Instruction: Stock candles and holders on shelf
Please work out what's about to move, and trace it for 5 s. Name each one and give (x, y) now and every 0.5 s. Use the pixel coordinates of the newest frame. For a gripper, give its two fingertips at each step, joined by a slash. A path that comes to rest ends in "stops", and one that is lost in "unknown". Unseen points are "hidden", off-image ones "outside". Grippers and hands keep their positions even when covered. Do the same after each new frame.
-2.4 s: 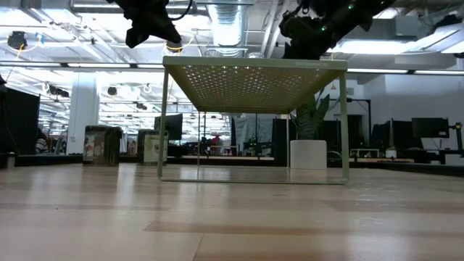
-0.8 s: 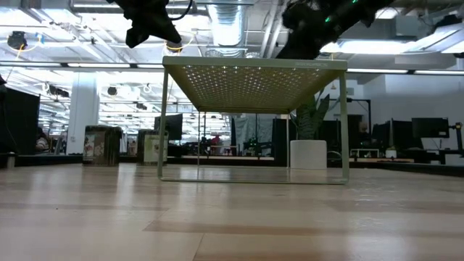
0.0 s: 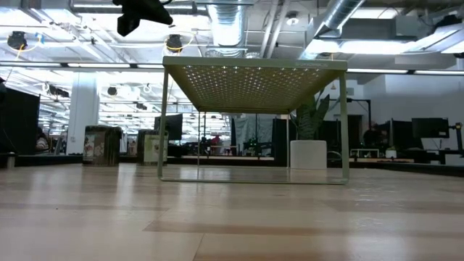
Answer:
robot's left gripper: (171, 20)/(171, 19) (170, 20)/(171, 15) (169, 22)/(172, 8) (169, 23)/(172, 7) (168, 23)/(172, 8) (168, 23)/(172, 8) (168, 23)/(172, 8) (168, 23)/(172, 8) (168, 23)/(172, 8) (168, 23)/(172, 8) (166, 19)/(170, 3)
robot's right gripper: outside outside outside outside outside outside outside outside outside outside (415, 46)/(409, 54)

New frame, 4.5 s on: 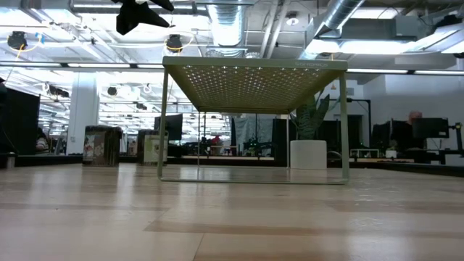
amber glass candle holder: hidden (400, 67) (318, 51) (290, 67) (289, 70) (289, 71) (289, 72) (289, 73) (289, 73) (287, 73) (282, 73)
robot's left gripper: (168, 23)/(172, 8) (166, 19)/(170, 3) (159, 7)/outside stops
robot's right gripper: outside (415, 46)/(409, 54) (330, 36)/(328, 41) (297, 52)/(295, 57) (298, 59)/(296, 63) (295, 57)/(293, 63) (290, 55)/(288, 61) (276, 46)/(275, 51) (319, 37)/(318, 40) (312, 73)/(312, 73) (299, 86)/(299, 86)

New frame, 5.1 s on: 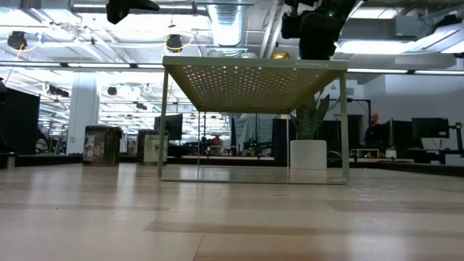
robot's left gripper: (159, 6)/outside (138, 38)/(144, 28) (113, 81)/(131, 78) (98, 110)/(121, 109) (98, 119)/(117, 120) (98, 129)/(114, 130) (103, 107)/(118, 106) (99, 109)/(118, 108) (91, 125)/(109, 126) (93, 125)/(110, 126) (97, 126)/(113, 125)
robot's right gripper: (299, 85)/(299, 86) (304, 32)/(304, 32) (321, 4)/(320, 16) (322, 0)/(319, 17) (322, 0)/(319, 18) (322, 1)/(319, 18) (321, 4)/(319, 20) (321, 3)/(318, 20) (322, 1)/(318, 18) (322, 1)/(318, 18) (325, 4)/(321, 20)

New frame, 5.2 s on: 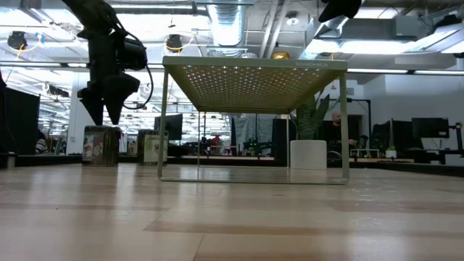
candle jar with floral label: (102, 146) (102, 146) (102, 146) (101, 146) (100, 146) (97, 131) (111, 80) (158, 13) (196, 13) (233, 23) (270, 29)
robot's left gripper: (99, 127)/(114, 125) (97, 126)/(111, 125) (99, 127)/(113, 124) (98, 137)/(111, 134) (99, 143)/(110, 142) (96, 138)/(107, 136) (106, 89)/(119, 74) (151, 21)/outside (196, 14)/outside (230, 27)/outside (263, 36)/(285, 3)

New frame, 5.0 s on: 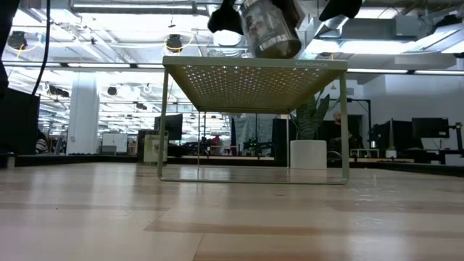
candle jar with floral label: (270, 29) (283, 34) (284, 36) (283, 41) (282, 43) (284, 43) (288, 42) (297, 42) (305, 42) stops
robot's left gripper: (263, 36)/(285, 3) (275, 42)/(300, 10) (280, 45)/(304, 17) (284, 42)/(308, 12) outside (241, 8)/(242, 7) (257, 34)/(257, 34) (268, 31)/(268, 31) (270, 36)/(270, 36) outside (176, 29)/(182, 9)
robot's right gripper: (326, 1)/(322, 19) (326, 1)/(322, 19) (329, 4)/(325, 21) (331, 5)/(327, 23) (335, 4)/(329, 22) stops

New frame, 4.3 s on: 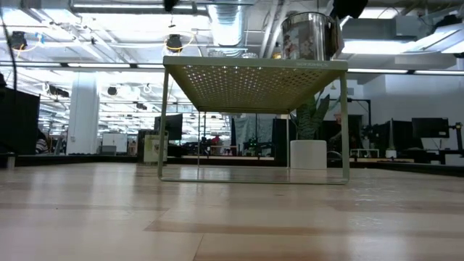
robot's left gripper: outside (182, 1)/outside (166, 55)/(177, 47) (163, 79)/(174, 73) (163, 98)/(171, 95) (152, 120)/(163, 121) (155, 120)/(168, 118) (155, 106)/(169, 107) (154, 109)/(172, 105) (147, 107)/(167, 105) (146, 108)/(168, 103)

